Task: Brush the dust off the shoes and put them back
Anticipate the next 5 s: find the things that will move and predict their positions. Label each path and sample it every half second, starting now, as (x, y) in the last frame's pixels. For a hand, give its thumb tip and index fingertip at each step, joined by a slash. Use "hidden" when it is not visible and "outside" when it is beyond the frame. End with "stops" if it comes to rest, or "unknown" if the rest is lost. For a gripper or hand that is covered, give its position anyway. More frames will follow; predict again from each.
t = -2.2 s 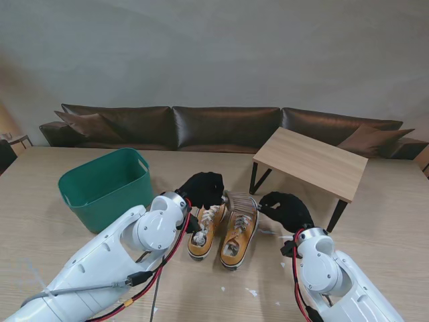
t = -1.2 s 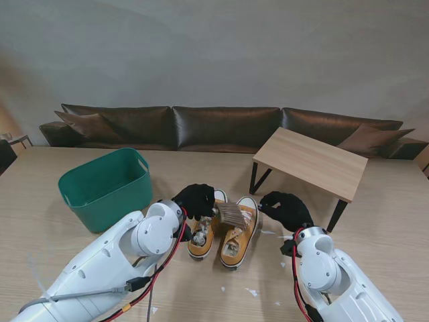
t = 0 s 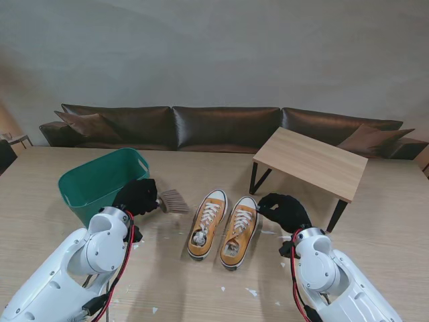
hand brush with brown bristles: (156, 202) (140, 217) (134, 224) (131, 229) stops
left hand: (157, 205)/(156, 193) (142, 219)/(141, 206) (135, 227)/(135, 214) (130, 235)/(132, 220) (129, 238)/(131, 223) (130, 238)/(130, 224) (132, 238)/(130, 224) (133, 237)/(131, 222) (145, 232)/(143, 219) (173, 232)/(177, 218) (184, 247)/(197, 234)

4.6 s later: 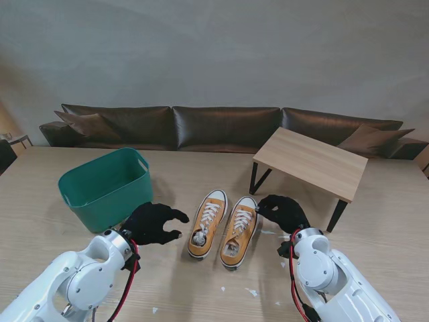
yellow canvas sneaker: (208, 224) (208, 224) (208, 224) (208, 224) (209, 225) (211, 223) (214, 218) (216, 214) (218, 212) (217, 209) (216, 206)
left hand: (180, 235)/(188, 220) (186, 251)/(200, 239) (190, 258)/(203, 243) (192, 257)/(203, 243) (194, 255)/(204, 239) (198, 245)/(206, 224) (199, 234)/(207, 211) (200, 225)/(209, 201) (202, 221)/(212, 197) (201, 215)/(210, 191) (200, 209)/(207, 185)
right hand: (256, 209)/(259, 203) (257, 209)/(259, 203) (257, 209)/(259, 203) (257, 209)/(259, 203) (255, 207)/(258, 201) (246, 208)/(247, 194) (236, 218)/(235, 188) (226, 229)/(222, 183) (218, 230)/(215, 182) (209, 226)/(212, 184) (200, 221)/(210, 186)

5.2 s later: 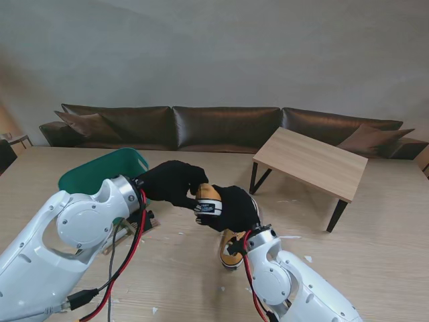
yellow canvas sneaker: (215, 205) (216, 199) (216, 190) (215, 187) (217, 190) (220, 194) (226, 198) (229, 200) (230, 200) (230, 201) (223, 201)
left hand: (200, 207)/(206, 183) (185, 203)/(192, 173) (193, 210)/(198, 174) (209, 212)/(207, 176) (218, 208)/(212, 177) (221, 206)/(216, 179) (224, 206)/(220, 186) (225, 209)/(222, 190) (227, 212)/(223, 192) (232, 213)/(223, 189) (226, 211)/(212, 187)
right hand: (196, 220)/(209, 187) (197, 206)/(214, 177) (198, 190)/(219, 165) (199, 182)/(222, 160) (202, 178)/(226, 159) (205, 176)/(229, 159) (210, 175)/(234, 160) (213, 174)/(237, 162) (214, 173)/(238, 162) (215, 171)/(239, 161) (216, 171)/(237, 157)

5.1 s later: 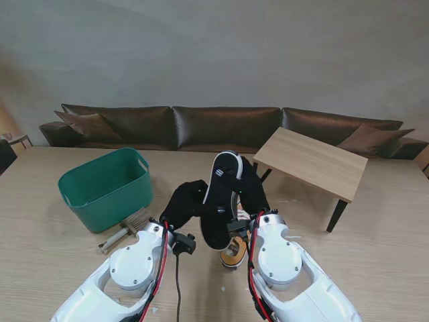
yellow canvas sneaker: (221, 201) (209, 206) (203, 215) (199, 229) (198, 231) stops
left hand: (224, 210)/(210, 187) (213, 211)/(200, 191) (208, 218)/(195, 200) (205, 230)/(192, 213) (204, 230)/(191, 215) (203, 229)/(190, 217) (202, 228)/(189, 217) (201, 224)/(188, 214) (198, 216)/(187, 206) (193, 206)/(189, 193) (191, 208)/(190, 194)
right hand: (217, 172)/(237, 156) (221, 169)/(234, 151) (227, 170)/(236, 153) (233, 175)/(241, 160) (235, 176)/(242, 162) (238, 178)/(243, 164) (238, 179)/(243, 166) (237, 180)/(242, 167) (235, 185)/(239, 171) (233, 202)/(234, 188) (230, 232)/(232, 220)

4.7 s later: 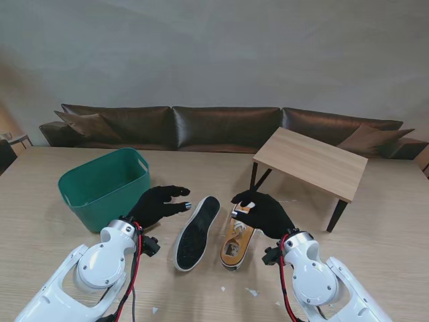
yellow canvas sneaker: (239, 233) (239, 233) (240, 233) (240, 233) (244, 233) (243, 240) (242, 235) (241, 226) (239, 219) (234, 214) (231, 212)
left hand: (190, 205)/(190, 192) (191, 211)/(190, 197) (191, 212)/(190, 198) (191, 213)/(190, 199) (190, 213)/(190, 200) (189, 213)/(187, 199) (195, 219)/(196, 198) (204, 226)/(208, 196) (212, 231)/(217, 196) (225, 230)/(217, 198) (234, 232)/(220, 201)
right hand: (232, 214)/(232, 201) (229, 248)/(233, 236) (232, 259)/(233, 244) (236, 270)/(233, 252) (231, 269)/(230, 250) (226, 271)/(227, 252) (225, 250)/(230, 234) (226, 224)/(234, 211) (226, 204)/(237, 192) (223, 195)/(235, 184) (222, 190)/(233, 179)

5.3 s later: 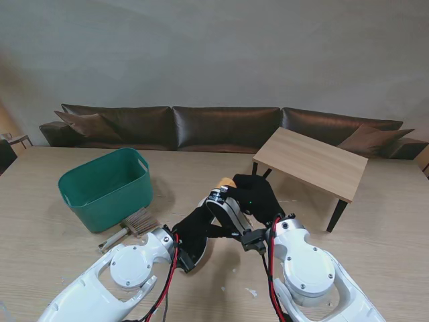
yellow canvas sneaker: (231, 212) (231, 211) (231, 211) (229, 210) (223, 209) (222, 207) (226, 209) (228, 211) stops
left hand: (238, 234)/(223, 203) (240, 229)/(223, 200) (243, 223)/(224, 197) (241, 218)/(222, 194) (233, 211)/(213, 191) (233, 208)/(213, 188) (238, 209)/(218, 189) (241, 211)/(221, 191) (241, 211)/(222, 192) (238, 208)/(220, 192) (234, 206)/(217, 190)
right hand: (222, 190)/(233, 179) (227, 182)/(236, 173) (232, 173)/(238, 166) (237, 173)/(240, 166) (243, 188)/(242, 178) (233, 217)/(236, 195) (223, 225)/(233, 201) (224, 222)/(234, 206) (228, 223)/(237, 209) stops

